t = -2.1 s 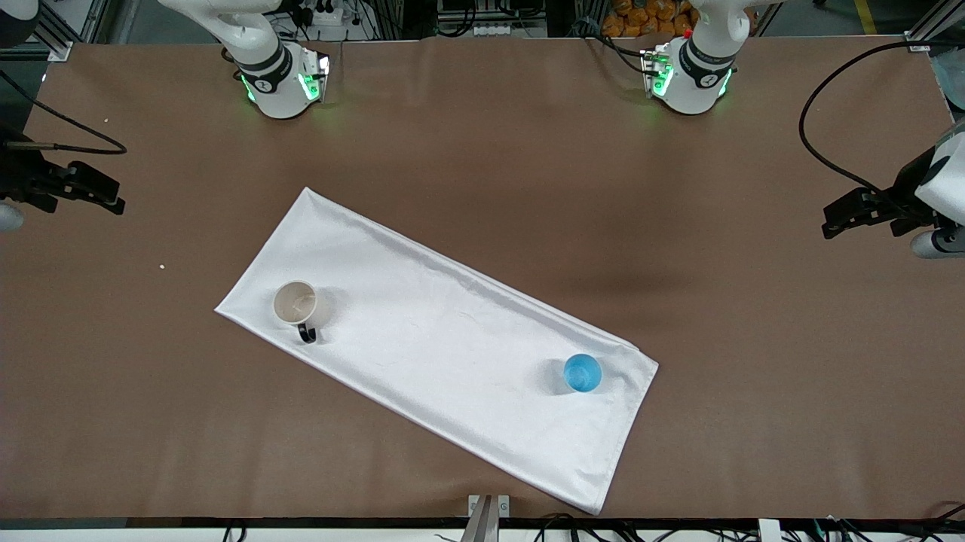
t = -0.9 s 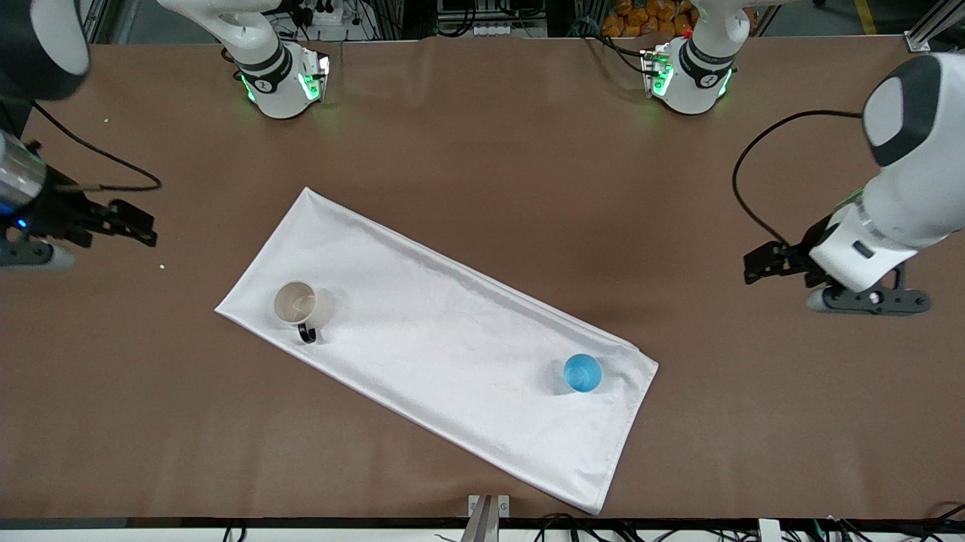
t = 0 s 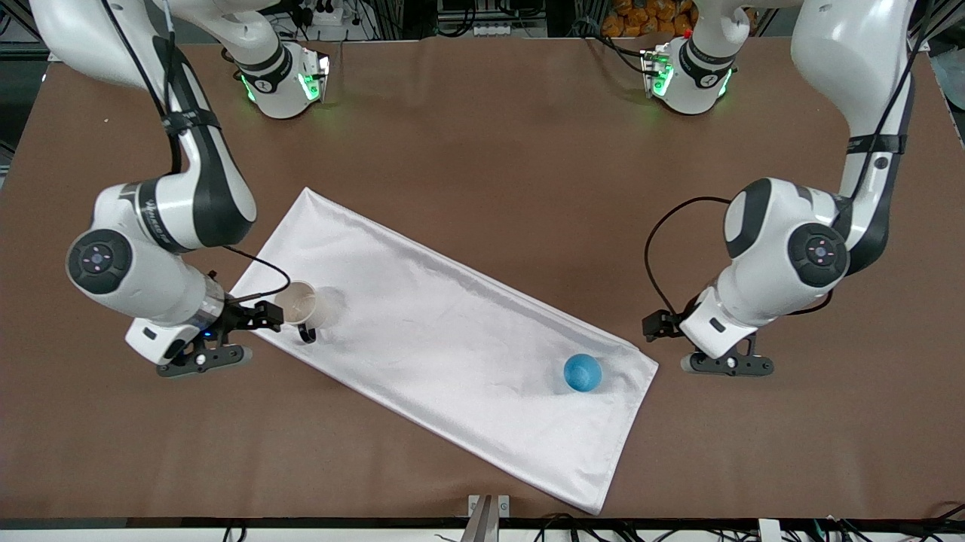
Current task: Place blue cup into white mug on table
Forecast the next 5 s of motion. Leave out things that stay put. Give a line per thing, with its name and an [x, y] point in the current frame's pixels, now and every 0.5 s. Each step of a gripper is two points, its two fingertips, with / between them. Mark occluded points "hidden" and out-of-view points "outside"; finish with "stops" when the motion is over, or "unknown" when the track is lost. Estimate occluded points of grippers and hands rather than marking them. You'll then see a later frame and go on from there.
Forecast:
white mug with black handle: [297, 307] [297, 307] [297, 307] [297, 307] [314, 300] [357, 282] [400, 263] [473, 221] [492, 224] stops
blue cup: [582, 373] [582, 373] [582, 373] [582, 373] [586, 374] [596, 374] [606, 375] [657, 358] [665, 328] [665, 307] [642, 298]
robot's left gripper: [648, 338]/[695, 341] [610, 349]/[656, 352] [591, 366]/[634, 369] [584, 372]/[622, 374] [592, 375]/[608, 376] [600, 378]/[601, 378] [620, 378]/[621, 378] [674, 362]/[675, 362] [684, 331]/[686, 331] [683, 310]/[684, 310] [661, 301]/[662, 301]
robot's right gripper: [228, 337]/[276, 327] [265, 348]/[307, 335] [276, 343]/[316, 331] [289, 335]/[318, 326] [307, 332]/[311, 331] [327, 327]/[331, 326] [403, 293]/[407, 293] [467, 253]/[471, 253] [484, 252]/[488, 253] [488, 252]/[492, 252] [474, 258]/[504, 262]

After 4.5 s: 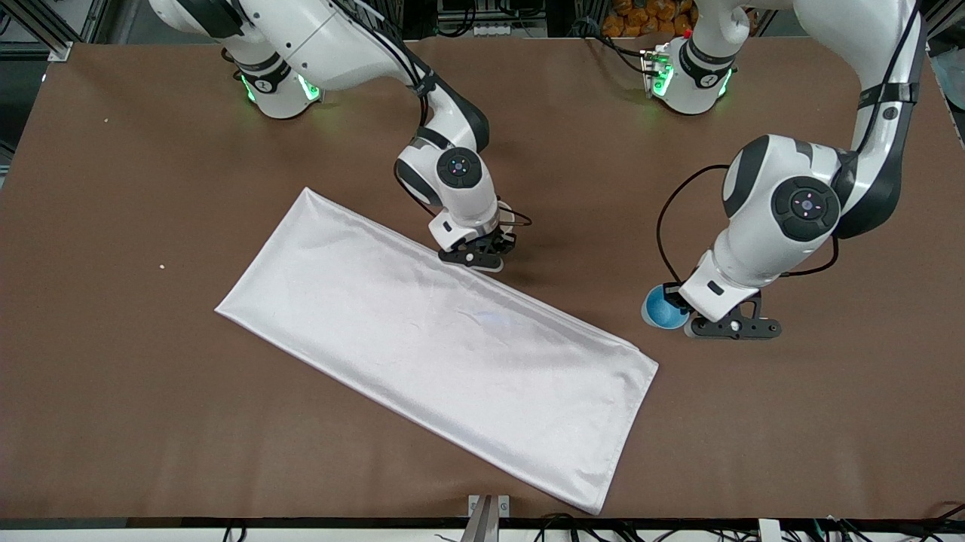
blue cup: [665, 307] [642, 298] [618, 289] [602, 283] [587, 276] [577, 271] [565, 268] [552, 262] [521, 236] [499, 220] [492, 217]
robot's left gripper: [683, 310]/[684, 310] [661, 301]/[662, 301] [636, 292]/[637, 292] [619, 285]/[620, 285] [607, 279]/[608, 279] [595, 274]/[596, 274] [583, 269]/[584, 269] [571, 264]/[573, 264] [538, 238]/[540, 238] [512, 214]/[514, 214] [508, 215]/[509, 215]
robot's right gripper: [488, 252]/[492, 252] [474, 258]/[504, 262] [435, 285]/[478, 291] [328, 342]/[372, 344] [224, 355]/[270, 350] [194, 323]/[244, 318] [160, 282]/[217, 278] [113, 240]/[177, 234] [86, 220]/[149, 213] [70, 205]/[131, 204] [54, 203]/[113, 207]

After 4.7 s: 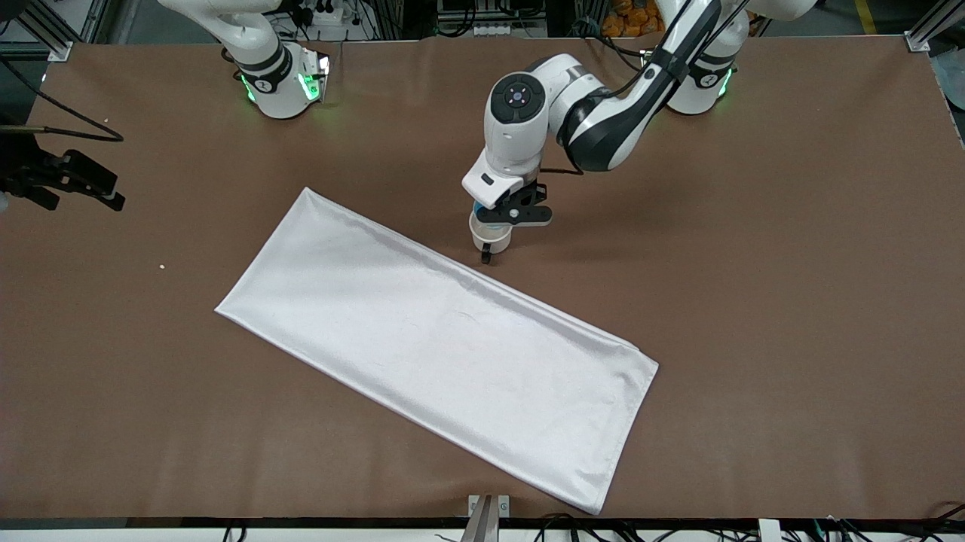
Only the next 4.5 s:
robot's left gripper: [508, 211]/[509, 211] [501, 217]/[503, 217] [486, 223]/[508, 221] [507, 236]/[555, 231] [596, 263]/[650, 255] [702, 285]/[759, 279] [768, 282]/[828, 273] [797, 255]/[859, 244] [803, 242]/[866, 237] [799, 229]/[864, 229]

